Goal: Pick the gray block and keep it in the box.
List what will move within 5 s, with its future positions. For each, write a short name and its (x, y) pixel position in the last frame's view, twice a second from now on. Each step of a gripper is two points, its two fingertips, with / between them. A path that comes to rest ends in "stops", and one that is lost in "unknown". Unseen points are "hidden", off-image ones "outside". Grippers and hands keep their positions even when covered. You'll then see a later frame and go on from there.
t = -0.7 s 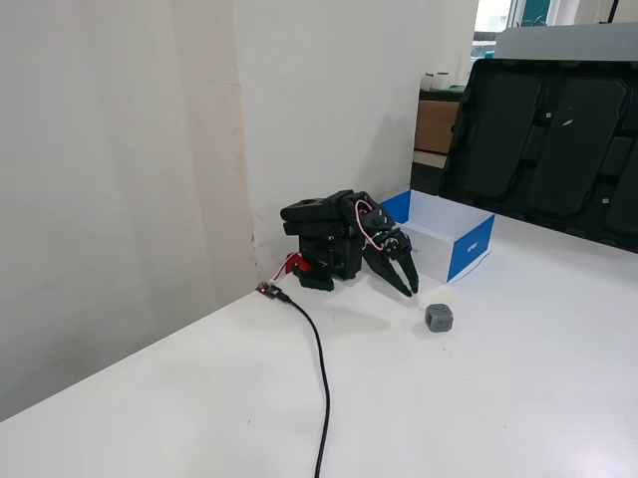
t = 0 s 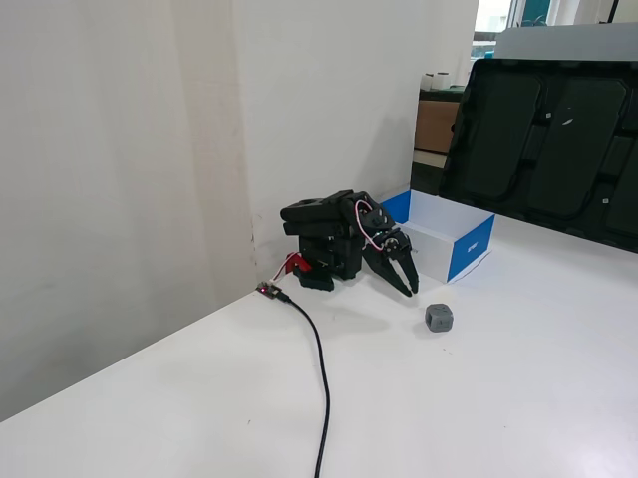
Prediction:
gray block: (439, 318) (439, 318) (439, 318) (439, 318) (439, 318) (439, 318) (439, 318) (438, 318) (438, 319) (437, 318) (443, 268)
black robot gripper: (411, 296)/(416, 293) (411, 296)/(416, 293) (411, 296)/(416, 293) (415, 293)/(420, 290) (419, 287)/(425, 283) (422, 292)/(432, 288) (422, 306)/(448, 299) (424, 312)/(449, 306) (426, 318)/(451, 312) (428, 321)/(452, 316) (436, 272)/(456, 265)

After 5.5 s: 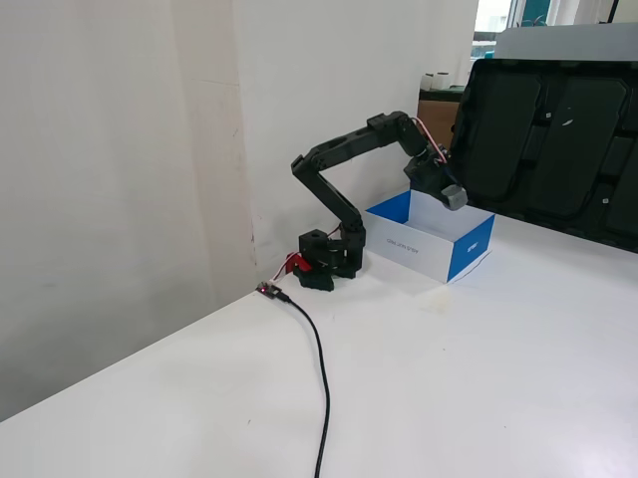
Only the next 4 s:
black robot gripper: (448, 202)/(463, 192) (423, 217)/(448, 202) (437, 248)/(442, 244) (425, 289)/(431, 285) (411, 299)/(417, 295) stops

